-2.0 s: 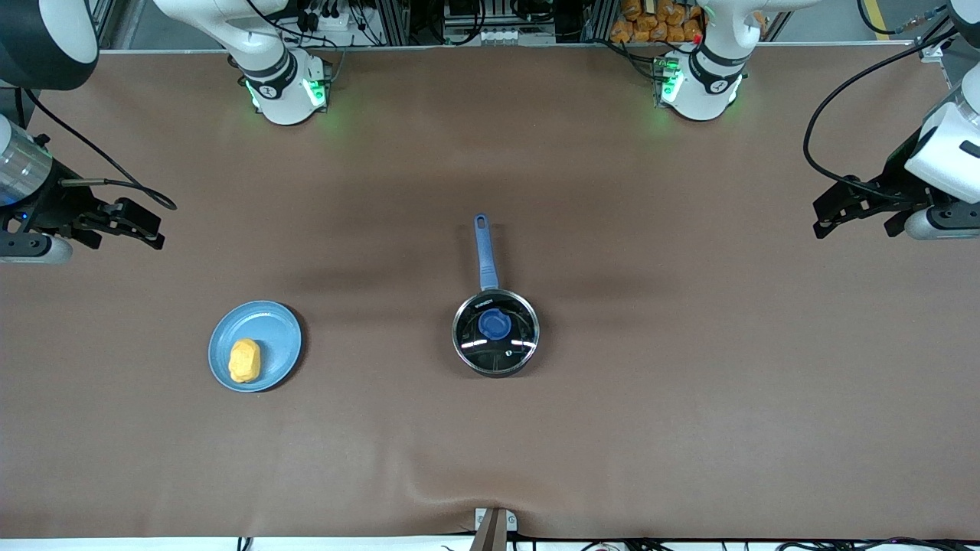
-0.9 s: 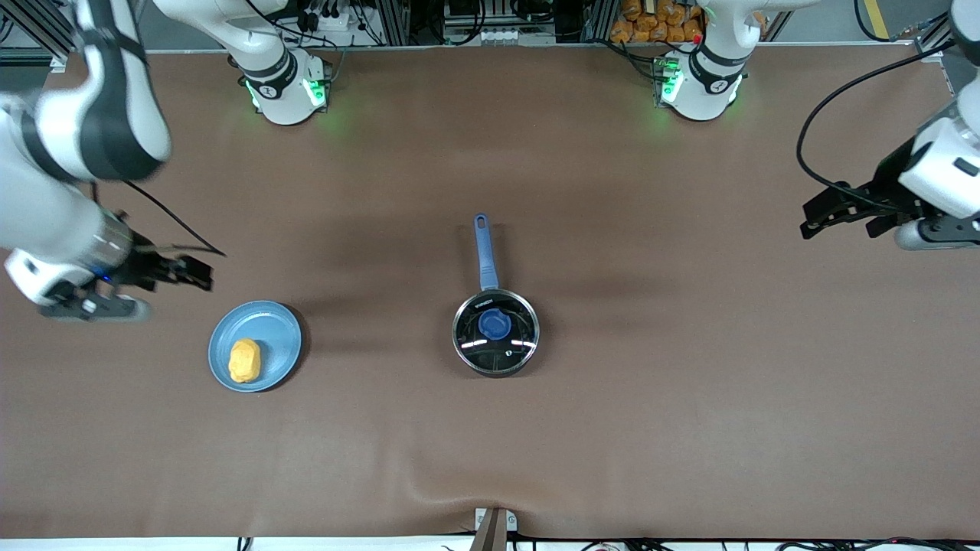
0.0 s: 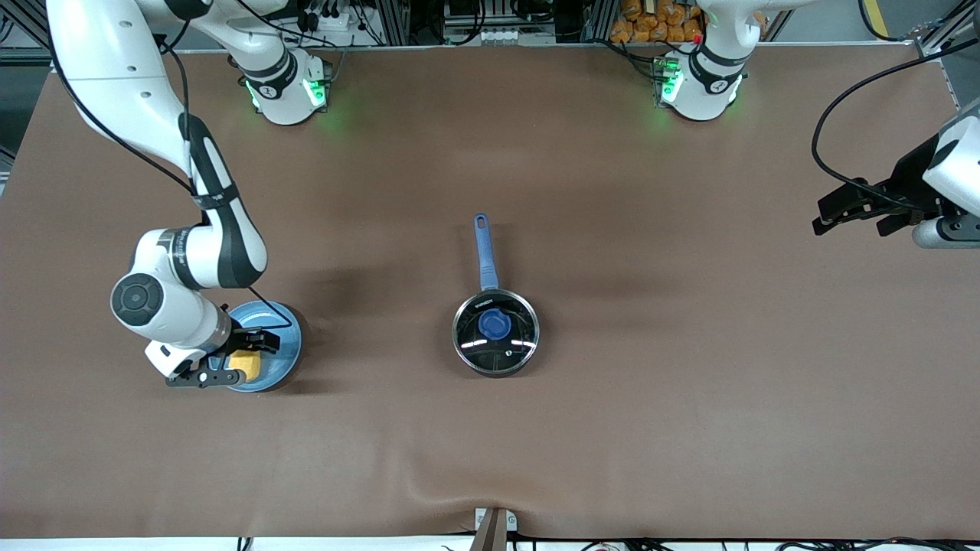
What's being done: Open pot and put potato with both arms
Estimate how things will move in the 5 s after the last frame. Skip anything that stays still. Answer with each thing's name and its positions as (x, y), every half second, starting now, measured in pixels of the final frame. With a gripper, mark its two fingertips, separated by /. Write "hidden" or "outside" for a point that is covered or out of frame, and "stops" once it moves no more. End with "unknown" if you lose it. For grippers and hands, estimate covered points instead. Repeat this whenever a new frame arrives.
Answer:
yellow potato: (245, 361) (245, 361) (241, 365) (236, 368) (245, 363) (276, 352) (301, 341) (322, 331) (342, 322) (362, 314) (383, 307)
glass lid with blue knob: (495, 332) (495, 332) (495, 332) (495, 332) (495, 332) (495, 332) (495, 332) (495, 332) (495, 332) (499, 334) (517, 343)
robot's left gripper: (817, 230)/(876, 231) (817, 230)/(876, 231) (786, 226)/(847, 230) (694, 233)/(755, 236) (589, 256)/(644, 255) (500, 292)/(547, 285) (477, 316)/(523, 310) (471, 326)/(515, 319) (473, 332)/(517, 325) (479, 334)/(507, 328) (486, 346)/(513, 339)
robot's right gripper: (229, 352)/(272, 350) (218, 367)/(261, 364) (221, 365)/(257, 364) (226, 372)/(251, 371) (234, 366)/(260, 364) (266, 354)/(292, 353) (291, 344)/(317, 342) (313, 330)/(338, 331) (330, 323)/(356, 325) (352, 317)/(378, 319) (362, 315)/(388, 318)

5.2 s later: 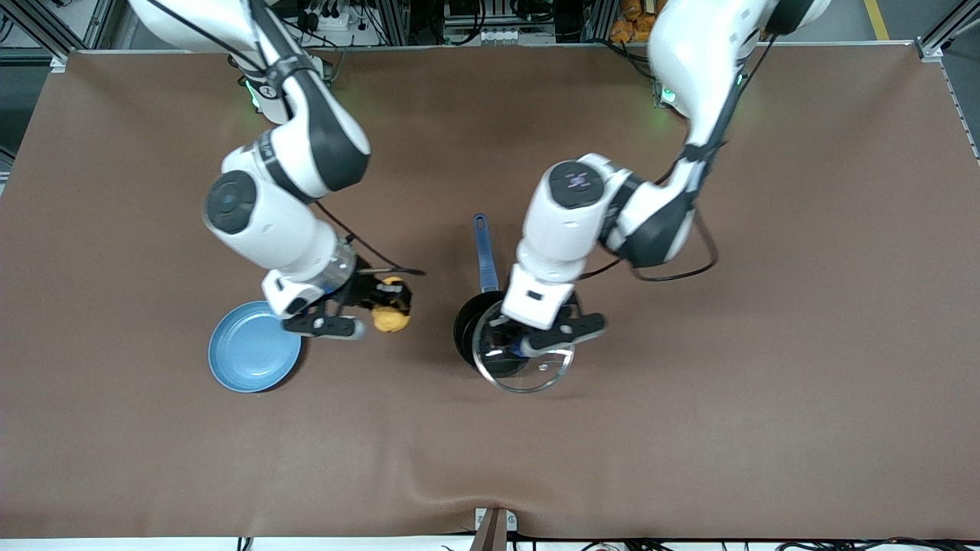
yellow potato: (390, 305) (454, 318) (488, 330) (499, 334) stops
glass lid with blue knob: (524, 346) (611, 328) (673, 327) (683, 336) (679, 340) (675, 342) stops
robot's left gripper: (503, 352)/(532, 343) (593, 333)/(622, 325) (660, 329)/(688, 326) (669, 338)/(695, 337) (662, 342)/(687, 341) (662, 341)/(687, 340) (658, 341)/(695, 340) (665, 342)/(707, 342) (718, 292)/(767, 294) (790, 232)/(850, 234) (821, 213)/(885, 213)
robot's right gripper: (380, 309)/(406, 310) (443, 320)/(469, 317) (474, 335)/(500, 330) (487, 339)/(511, 333) (490, 338)/(514, 333) (485, 343)/(516, 337) (466, 355)/(510, 346) (397, 329)/(450, 325) (260, 304)/(317, 312) (191, 287)/(248, 295) (121, 260)/(178, 267)

